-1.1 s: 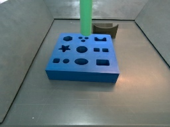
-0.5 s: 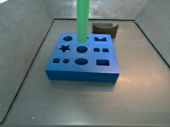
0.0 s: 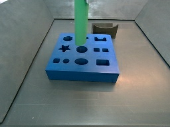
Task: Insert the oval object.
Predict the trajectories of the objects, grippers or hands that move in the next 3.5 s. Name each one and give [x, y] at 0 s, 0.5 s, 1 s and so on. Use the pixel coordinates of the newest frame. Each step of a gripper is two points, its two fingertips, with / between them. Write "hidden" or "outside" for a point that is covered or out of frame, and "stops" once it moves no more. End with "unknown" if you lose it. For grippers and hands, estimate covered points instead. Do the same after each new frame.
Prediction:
green oval peg: [81, 19] [80, 18] [80, 21] [81, 27] [81, 34] [81, 40] [83, 47] [83, 52]
robot gripper: [87, 3]/[77, 1] [86, 4]/[78, 0] [84, 10]/[80, 6] [82, 19]/[82, 13] [81, 27]/[83, 21] [81, 34]/[84, 28] [84, 41]/[86, 34] [84, 47]/[86, 40]

